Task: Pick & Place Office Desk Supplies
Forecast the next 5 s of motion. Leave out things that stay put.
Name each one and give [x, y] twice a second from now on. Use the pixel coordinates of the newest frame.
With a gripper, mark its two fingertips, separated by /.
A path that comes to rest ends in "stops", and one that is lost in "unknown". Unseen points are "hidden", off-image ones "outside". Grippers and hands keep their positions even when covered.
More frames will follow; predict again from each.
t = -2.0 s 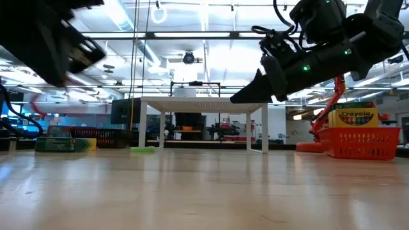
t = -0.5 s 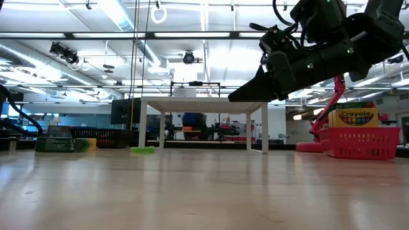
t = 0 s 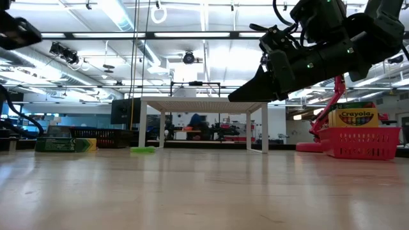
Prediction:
purple-handled scissors: hidden hidden hidden hidden [101, 102] [111, 118] [116, 129] hidden hidden hidden hidden
robot's left gripper: outside outside outside outside [103, 98]/[103, 98] [115, 113]/[115, 113] [115, 130]/[119, 130] [108, 120]/[117, 120] [79, 108]/[94, 103] [57, 126]/[77, 122] [51, 137]/[75, 136]

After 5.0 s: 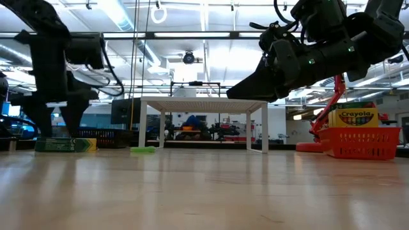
Crayola crayon box: [66, 144] [84, 145] [98, 146] [103, 146] [106, 146] [111, 147] [111, 147] [111, 147] [114, 147] stops
robot's left gripper: [51, 137]/[75, 136] [73, 141]/[88, 132] [83, 131]/[87, 123] [91, 131]/[95, 129] [93, 141]/[96, 139] [101, 133]/[101, 133] [78, 137]/[79, 136] [77, 152]/[80, 150] [85, 150]/[87, 148] [81, 155]/[81, 154] [101, 136]/[101, 136]

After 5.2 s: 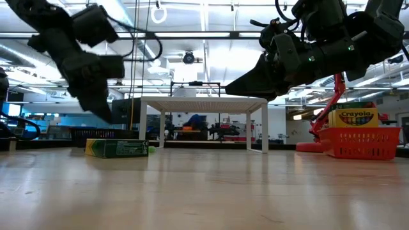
Crayola crayon box: [117, 148] [117, 148] [117, 148] [117, 148] [118, 148] [121, 146] [126, 142] [131, 135] [134, 127] stops
robot's left gripper: [112, 124]/[112, 124] [123, 100]/[123, 100] [91, 134]/[92, 131] [82, 150]/[85, 145] [91, 149]/[93, 145] [90, 155]/[91, 153] [102, 142]/[102, 142] [127, 115]/[127, 115] [130, 93]/[130, 93] [139, 76]/[139, 76] [138, 67]/[136, 64]

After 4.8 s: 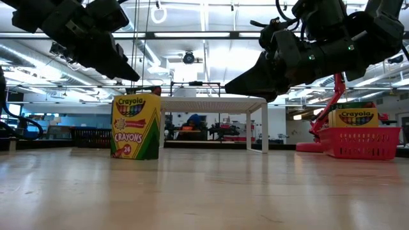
Crayola crayon box: [135, 126] [135, 126] [135, 126] [135, 126] [135, 126] [133, 125] [136, 120] [178, 115] [249, 116] [261, 129] [261, 129]
robot's left gripper: [139, 78]/[138, 78] [105, 87]/[95, 78] [110, 108]/[100, 98] [117, 111]/[106, 103] [129, 106]/[116, 98] [142, 109]/[129, 104] [150, 89]/[142, 85] [177, 74]/[172, 69] [254, 85]/[255, 81] [270, 99]/[272, 94] [259, 60]/[256, 48]
robot's right gripper: [226, 87]/[227, 89] [227, 85]/[227, 88] [227, 85]/[227, 88] [227, 84]/[227, 87] [227, 84]/[227, 87] [227, 84]/[227, 86] [230, 71]/[230, 73] [249, 59]/[249, 59] [270, 39]/[270, 40] stops

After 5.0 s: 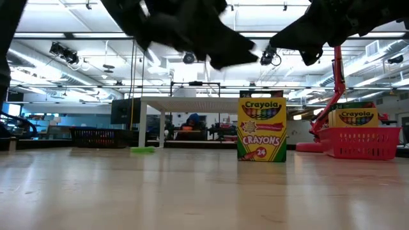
Crayola crayon box: [261, 129] [261, 129] [261, 129] [261, 129] [261, 129] [261, 127] [329, 77] [359, 86] [369, 93] [353, 98] [349, 106]
robot's left gripper: [259, 60]/[256, 48] [190, 61]/[190, 61] [156, 79]/[155, 79] stops
robot's right gripper: [272, 42]/[271, 43] [263, 37]/[263, 38] [261, 60]/[262, 65] [261, 80]/[264, 84] [252, 99]/[254, 104] [256, 110]/[257, 111] [322, 65]/[319, 68] [360, 58]/[355, 60] [366, 77]/[361, 78] [349, 85]/[345, 84] [346, 93]/[342, 92]

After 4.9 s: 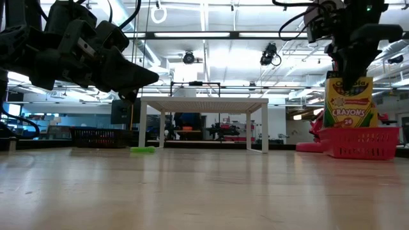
Crayola crayon box: [348, 104] [353, 113] [360, 115] [358, 120] [355, 126] [353, 130] stops
Crayola crayon box: [354, 131] [343, 129] [348, 130] stops
robot's left gripper: [157, 77]/[157, 77] [157, 77]/[157, 77] [157, 77]/[157, 77] [157, 77]/[157, 77] [157, 77]/[157, 77] [157, 77]/[157, 77] [157, 77]/[157, 77] [157, 77]/[157, 77] [160, 74]/[159, 73] [178, 55]/[178, 54] [188, 71]/[188, 70]
robot's right gripper: [345, 89]/[341, 88] [352, 98]/[347, 98] [360, 98]/[356, 98] [358, 107]/[354, 106] [353, 104]/[347, 102] [331, 75]/[329, 75] [269, 27]/[269, 28] [256, 7]/[256, 7] [256, 3]/[256, 4] [257, 0]/[257, 1] [257, 16]/[257, 16]

